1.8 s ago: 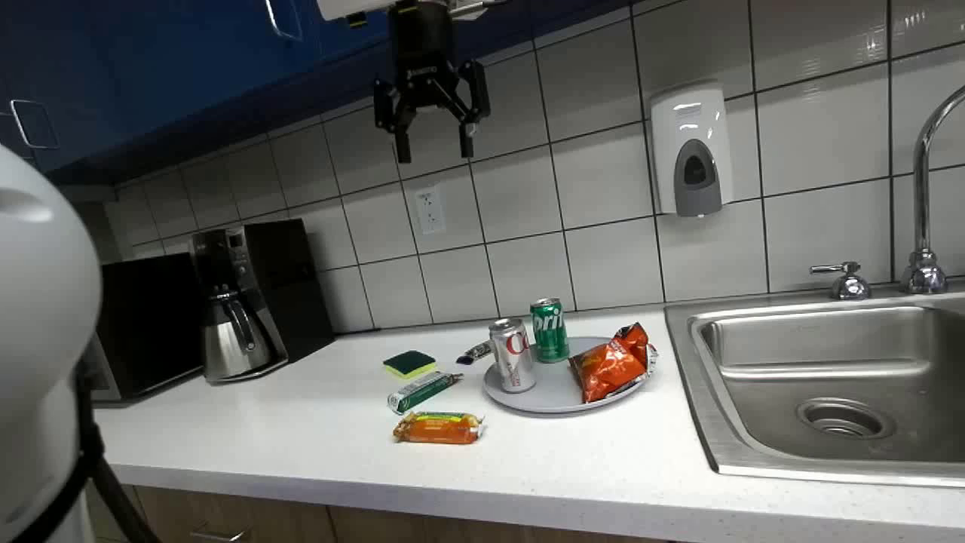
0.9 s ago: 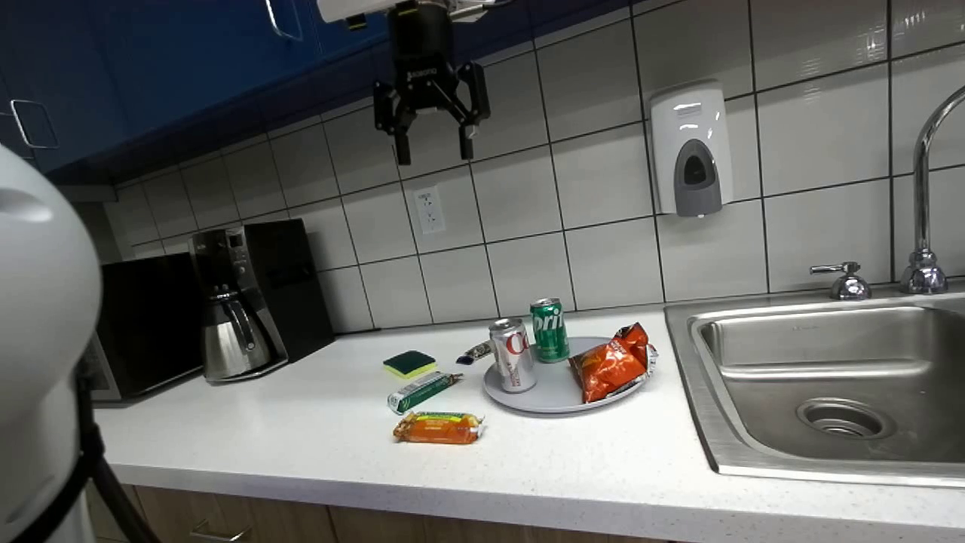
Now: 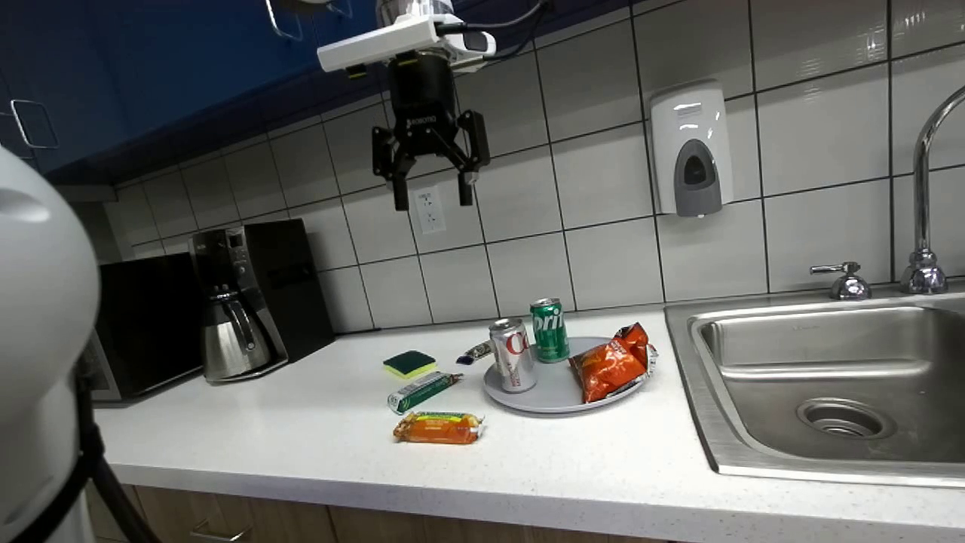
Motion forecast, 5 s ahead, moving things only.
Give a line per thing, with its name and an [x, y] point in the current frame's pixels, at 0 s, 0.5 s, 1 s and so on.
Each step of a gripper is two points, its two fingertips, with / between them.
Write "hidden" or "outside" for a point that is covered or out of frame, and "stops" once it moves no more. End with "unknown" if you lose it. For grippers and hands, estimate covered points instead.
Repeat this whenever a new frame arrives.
gripper: [467, 205]/[406, 210] [504, 231]/[441, 240] [553, 258]/[490, 267] [608, 277]/[545, 286] [640, 290]/[577, 300] [652, 312]/[589, 320] [653, 323]/[591, 331] [655, 329]/[592, 336] [648, 336]/[599, 342] [630, 343]/[618, 345] [621, 336]/[620, 336]

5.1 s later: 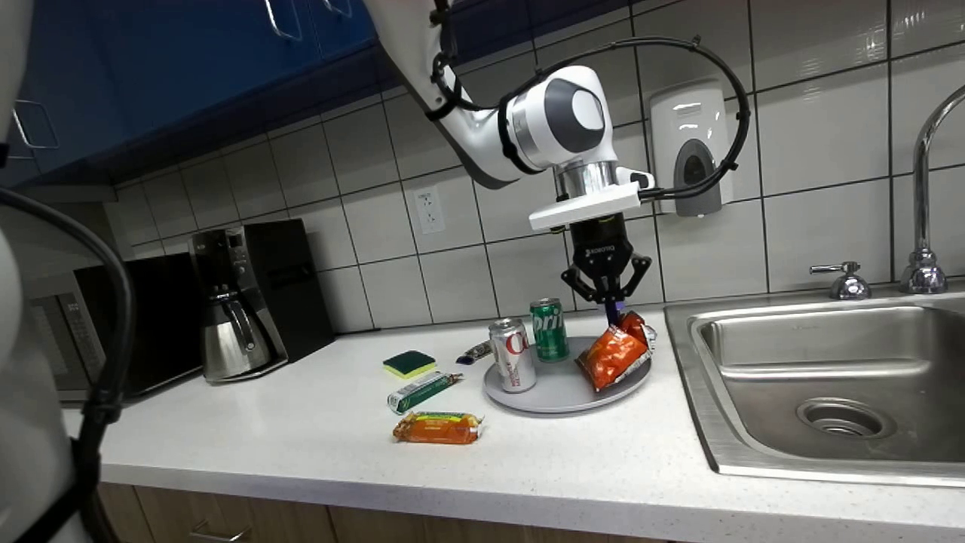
orange chip bag: [617, 351] [603, 316] [596, 297] [590, 290] [581, 304] [577, 319] [591, 340] [611, 364] [629, 397] [633, 420] [633, 425]
gripper: [618, 329]/[617, 329] [606, 295]/[606, 295] [601, 269]/[600, 269] [592, 265]/[592, 265] [580, 282]/[580, 282] [581, 289]/[580, 289] [589, 307]/[589, 306] [612, 331]/[611, 331] [636, 367]/[636, 367] [643, 388]/[639, 387] [660, 369]/[609, 362]

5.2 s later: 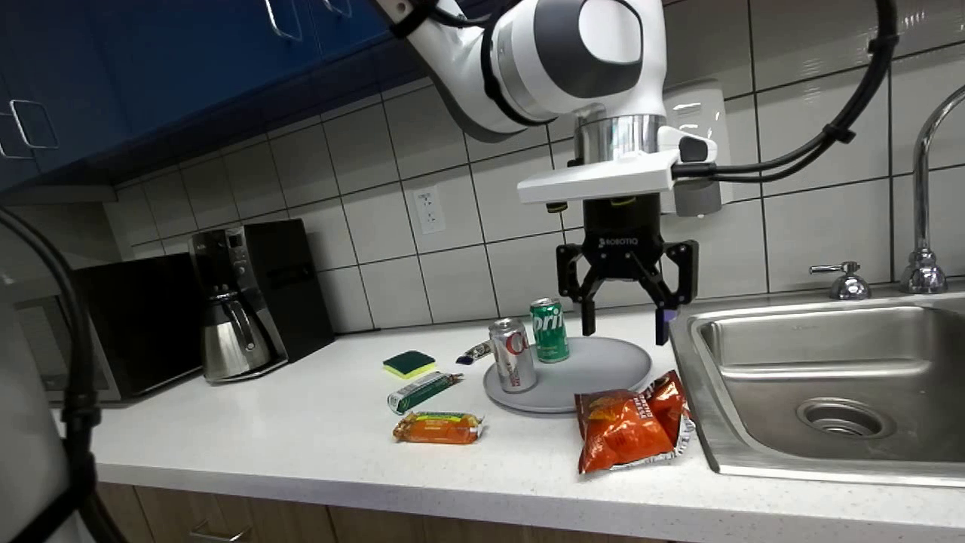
gripper: [662, 345]/[594, 338] [656, 303]/[579, 300] [630, 289]/[560, 289] [605, 291]/[540, 293] [576, 299]/[517, 301] [553, 306]/[497, 307] [536, 307]/[480, 309] [534, 308]/[478, 309] [536, 310]/[480, 311] [542, 324]/[488, 326] [542, 332]/[488, 336]

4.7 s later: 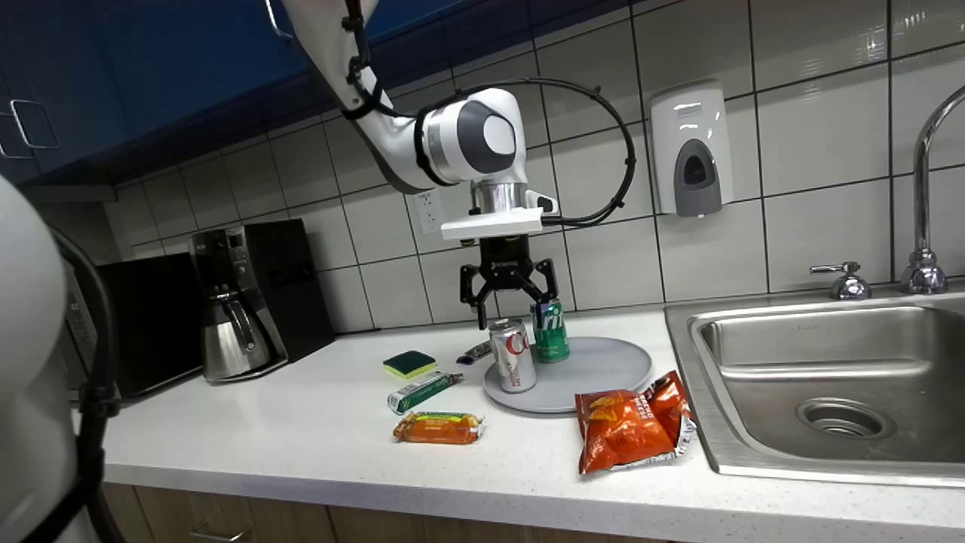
silver Diet Coke can: [513, 354] [513, 354] [513, 354] [513, 354] [513, 354] [512, 352] [507, 337] [488, 325] [459, 323] [436, 324] [412, 329]
gripper: [540, 327]/[486, 330] [544, 333]/[490, 338] [540, 337]/[487, 343] [539, 344]/[484, 351] [533, 351]/[492, 356] [531, 352]/[494, 357] [525, 335]/[489, 340] [507, 319]/[472, 326] [475, 318]/[442, 324] [452, 320]/[418, 327] [428, 324]/[395, 331]

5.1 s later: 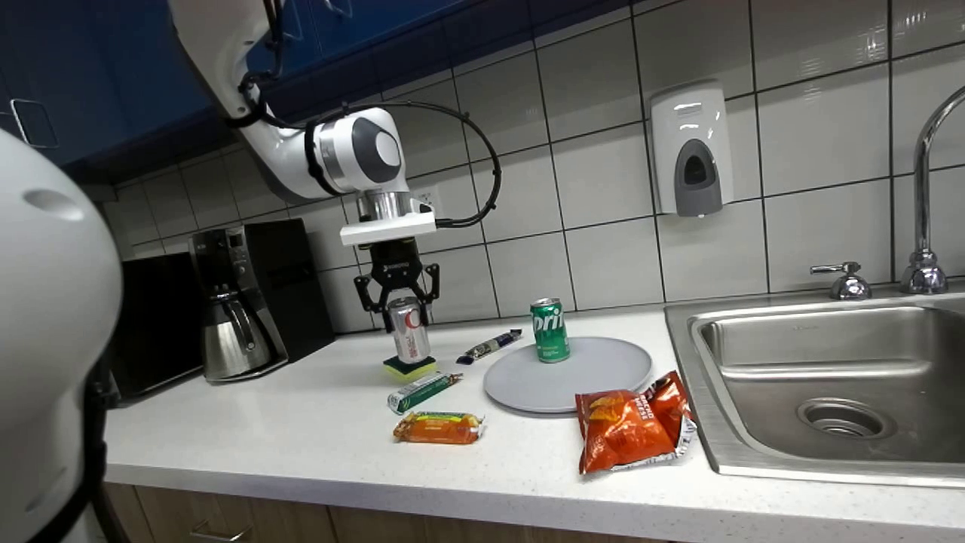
silver Diet Coke can: [409, 330] [389, 340] [374, 344] [360, 357] [355, 371] stops
gripper: [425, 325]/[392, 332] [407, 334]/[373, 340] [391, 337]/[357, 344] [377, 349]/[343, 356] [371, 365]/[337, 372] [375, 363]/[331, 371] [377, 359]/[325, 368] [372, 345]/[319, 352] [372, 324]/[320, 330] [405, 313]/[355, 319] [439, 306]/[389, 311]

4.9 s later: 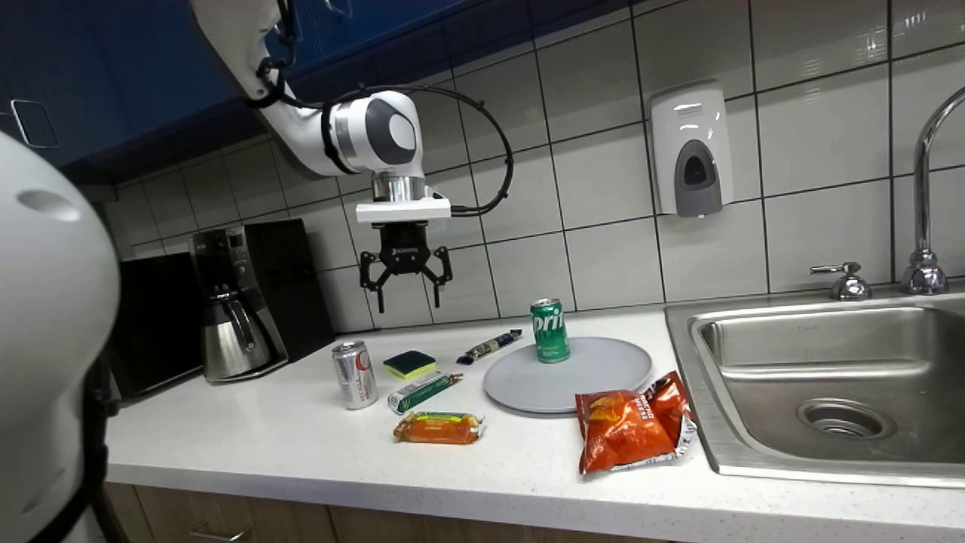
gripper: [435, 307]/[385, 312] [459, 303]/[409, 308] [486, 297]/[435, 303] [510, 289]/[458, 296] [540, 283]/[487, 291] [561, 287]/[509, 295] [575, 294]/[524, 302] [579, 298]/[530, 306] [578, 301]/[530, 309] [577, 307]/[529, 314] [574, 313]/[526, 320]

